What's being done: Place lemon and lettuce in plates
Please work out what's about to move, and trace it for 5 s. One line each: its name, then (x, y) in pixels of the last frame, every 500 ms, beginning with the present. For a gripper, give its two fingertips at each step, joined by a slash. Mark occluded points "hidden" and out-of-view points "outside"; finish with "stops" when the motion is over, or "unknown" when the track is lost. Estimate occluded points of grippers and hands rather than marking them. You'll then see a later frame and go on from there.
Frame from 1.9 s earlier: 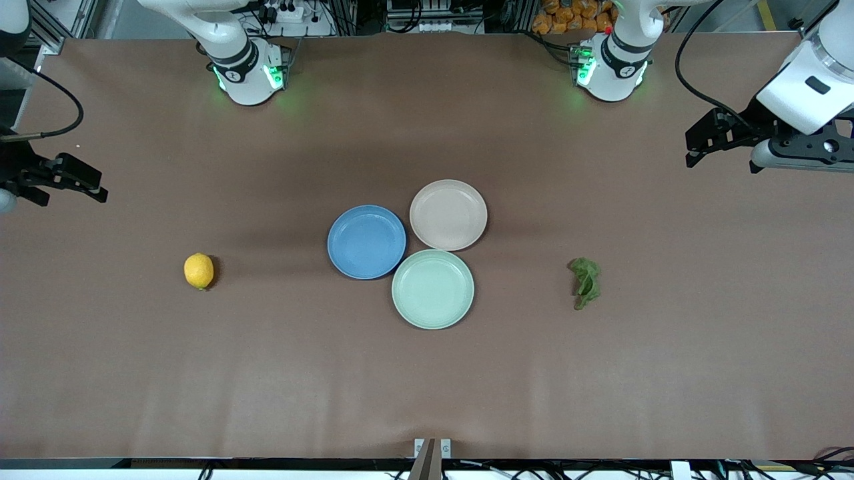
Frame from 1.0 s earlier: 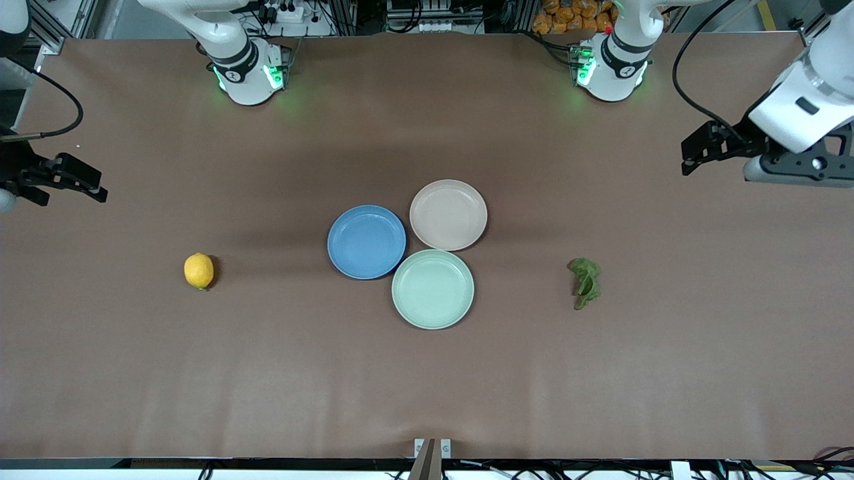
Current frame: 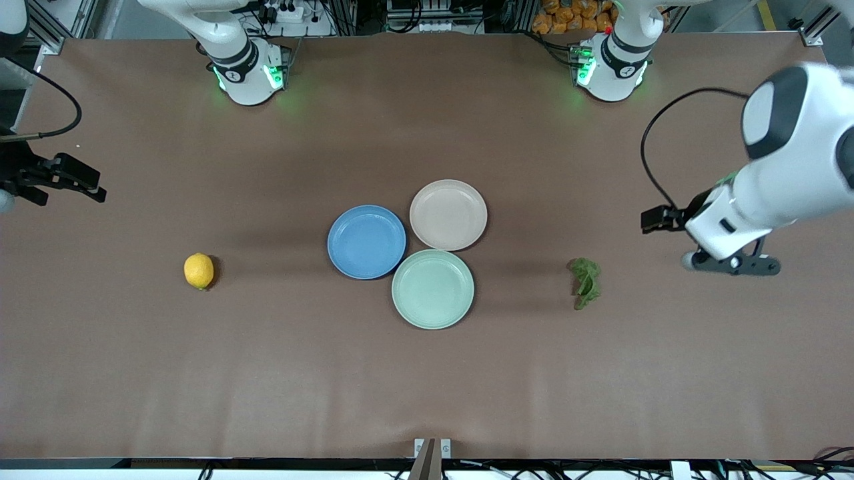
robot's left gripper: (646, 230)/(693, 234) (639, 248)/(682, 251) (626, 271)/(666, 271) (598, 294)/(635, 294) (574, 292)/(609, 291) (573, 288)/(607, 286) (573, 286)/(605, 284) (584, 287)/(592, 286) (593, 292)/(594, 292) (602, 288)/(603, 288) (583, 278)/(585, 278)
robot's right gripper: (49, 201)/(103, 198) (47, 190)/(98, 189) (73, 202)/(120, 201) (89, 218)/(134, 217) (108, 233)/(151, 233) (133, 246)/(173, 246) (157, 248)/(194, 248) (169, 256)/(204, 256) (176, 263)/(210, 263) (183, 269)/(216, 269) (187, 271)/(220, 271)

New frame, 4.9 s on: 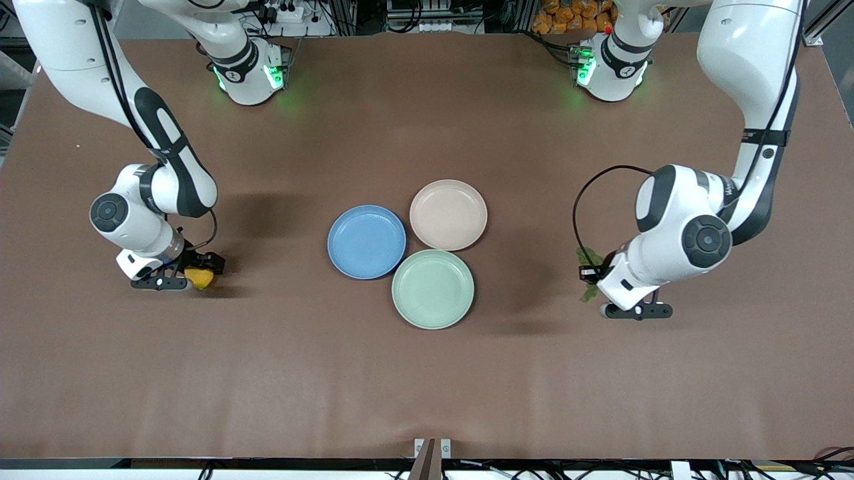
yellow lemon: (199, 272) (200, 273) (201, 274) (203, 275) (223, 273) (269, 267) (312, 257) (349, 242) (363, 239) stops
green lettuce leaf: (590, 273) (569, 267) (547, 259) (520, 246) (499, 236) hidden hidden hidden hidden hidden (447, 212)
robot's left gripper: (590, 280)/(591, 280) (569, 274)/(571, 274) (547, 264)/(548, 264) (522, 253)/(523, 253) (492, 241)/(493, 240) (470, 227)/(472, 227) (458, 216)/(460, 216) (456, 214)/(457, 213) (446, 215)/(468, 211) (444, 229)/(478, 220) (465, 247)/(501, 238)
robot's right gripper: (186, 270)/(219, 271) (190, 272)/(220, 272) (198, 274)/(218, 275) (197, 276)/(217, 276) (213, 276)/(235, 274) (264, 272)/(285, 270) (309, 260)/(330, 259) (342, 240)/(362, 240) (356, 239)/(376, 239) (360, 242)/(379, 242) (353, 243)/(386, 242)

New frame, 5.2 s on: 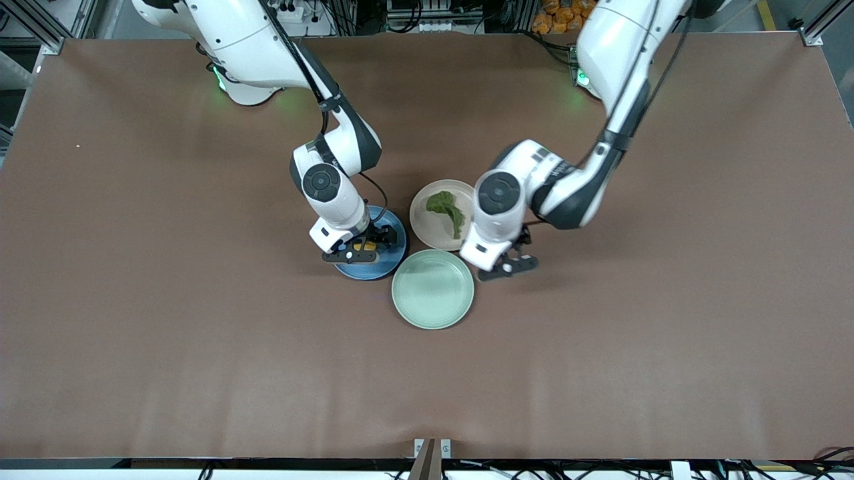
robot's left gripper: (477, 256)/(512, 247) (521, 280)/(557, 271) (540, 286)/(577, 277) (572, 263)/(611, 259) (594, 248)/(636, 244) (626, 236)/(671, 232) (644, 226)/(693, 222) (658, 190)/(712, 191) (662, 174)/(717, 175) (669, 171)/(726, 173) (672, 171)/(729, 173)
robot's right gripper: (355, 245)/(387, 244) (352, 248)/(387, 247) (312, 267)/(349, 262) (251, 272)/(289, 265) (192, 272)/(232, 267) (148, 259)/(188, 257) (118, 250)/(160, 249) (91, 232)/(139, 229) (63, 207)/(115, 204) (47, 194)/(102, 191) (53, 195)/(109, 193)

